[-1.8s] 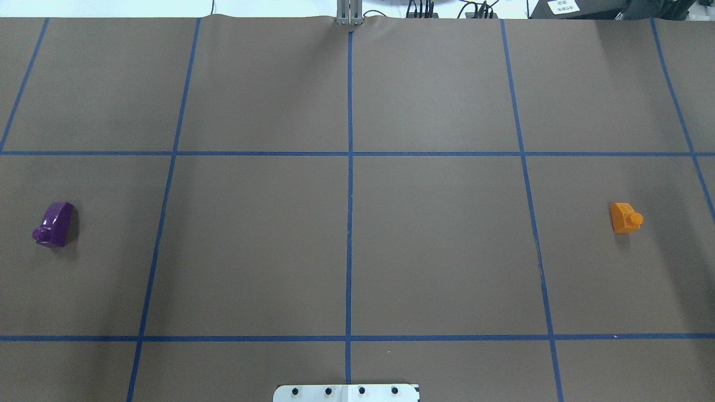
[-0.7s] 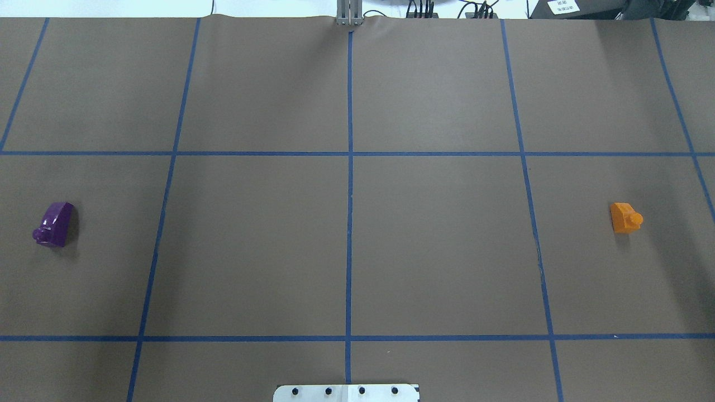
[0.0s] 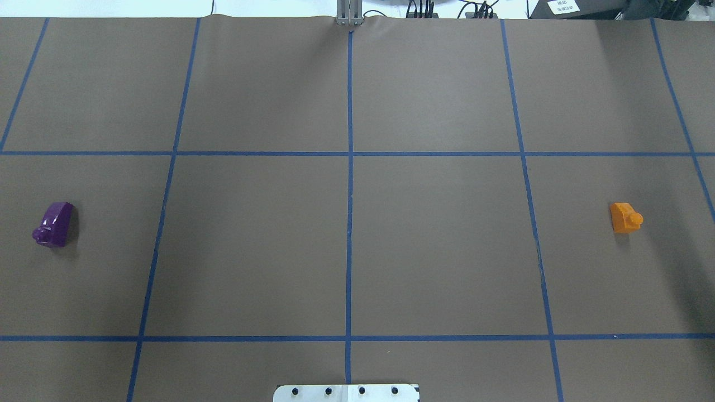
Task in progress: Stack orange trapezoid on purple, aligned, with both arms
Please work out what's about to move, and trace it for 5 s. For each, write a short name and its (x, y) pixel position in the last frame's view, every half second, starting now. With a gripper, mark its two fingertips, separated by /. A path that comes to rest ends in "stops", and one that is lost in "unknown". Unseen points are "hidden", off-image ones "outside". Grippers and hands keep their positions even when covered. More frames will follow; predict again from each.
purple trapezoid block: (54, 224) (54, 224) (54, 224) (54, 224) (54, 224) (55, 224) (59, 221) (97, 200) (176, 184) (259, 194) (337, 212)
robot's left gripper: outside outside outside outside/(24, 201) (20, 220)/(62, 224) (36, 225)/(70, 229) (52, 226)/(67, 228) (89, 204)/(104, 206) (169, 179)/(184, 181) (262, 203)/(277, 204) (332, 216)/(347, 215)
robot's right gripper: outside outside (705, 146)/outside (689, 150)/outside (688, 151)/outside stops

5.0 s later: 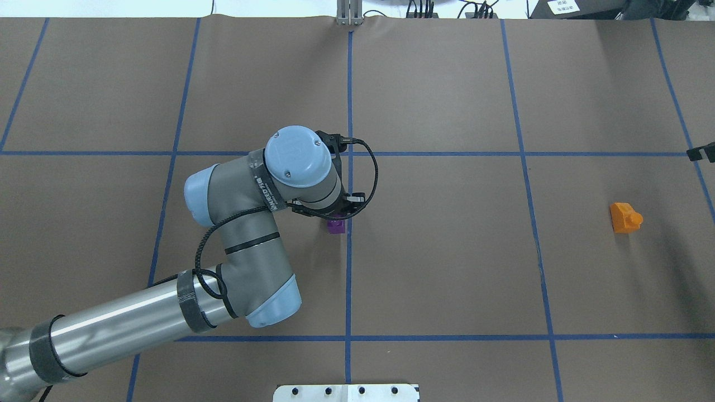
purple trapezoid block: (336, 212) (344, 214) (351, 216) stops
orange trapezoid block: (626, 218) (626, 218) (626, 218) (626, 218) (626, 218) (626, 218) (626, 218) (626, 218) (626, 218) (619, 216) (589, 206)
robot's left gripper: (330, 215)/(345, 215) (345, 220)/(360, 219) (345, 220)/(360, 219) (337, 221)/(370, 220) (330, 205)/(374, 203) (234, 179)/(284, 188) (119, 145)/(167, 163) (96, 140)/(143, 160) (97, 139)/(144, 158) (97, 140)/(144, 159) (63, 134)/(113, 150)
robot's right gripper: (691, 155)/outside (691, 156)/outside (691, 155)/outside (691, 155)/outside (686, 155)/outside (654, 175)/(687, 168) (624, 192)/(660, 192) (619, 207)/(655, 209) (615, 217)/(645, 219) (617, 220)/(631, 220) (591, 206)/(605, 206)

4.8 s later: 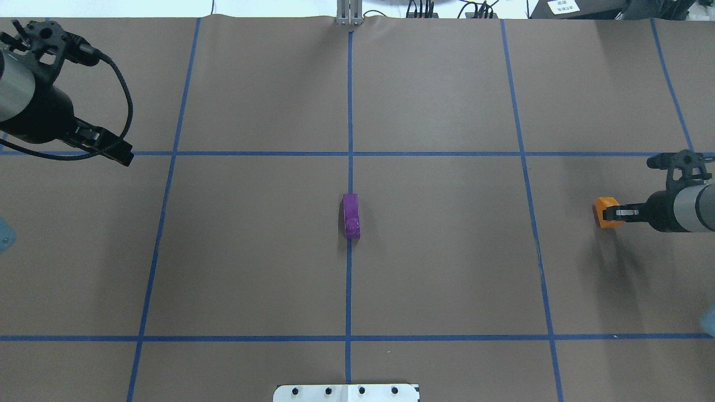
orange trapezoid block: (610, 212) (548, 195) (486, 177) (435, 177) (396, 192) (357, 208) (355, 208) stops
robot's left gripper: (81, 141)/(129, 159) (8, 113)/(63, 126) outside outside stops
robot's right gripper: (605, 215)/(619, 215) (544, 178)/(558, 178) (478, 160)/(494, 161) (406, 183)/(424, 184) (351, 200)/(368, 202) (350, 209)/(366, 208) (346, 210)/(363, 209) stops

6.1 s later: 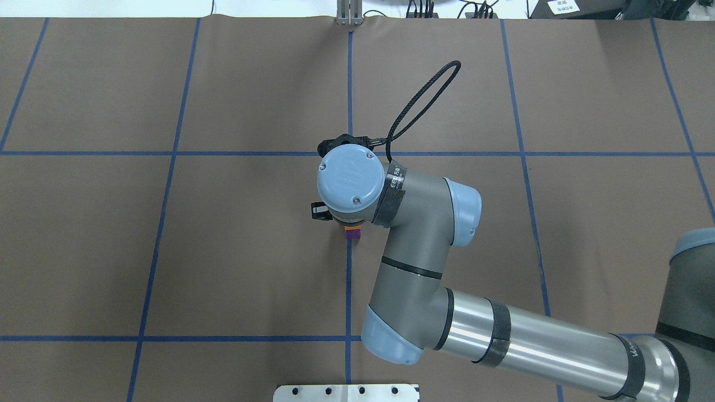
robot's right gripper: (343, 215)/(359, 213) (345, 217)/(361, 216) (344, 220)/(359, 219) (341, 222)/(359, 220) (328, 226)/(369, 222) (331, 208)/(378, 205) (415, 144)/(464, 138) (576, 100)/(621, 85) outside outside outside

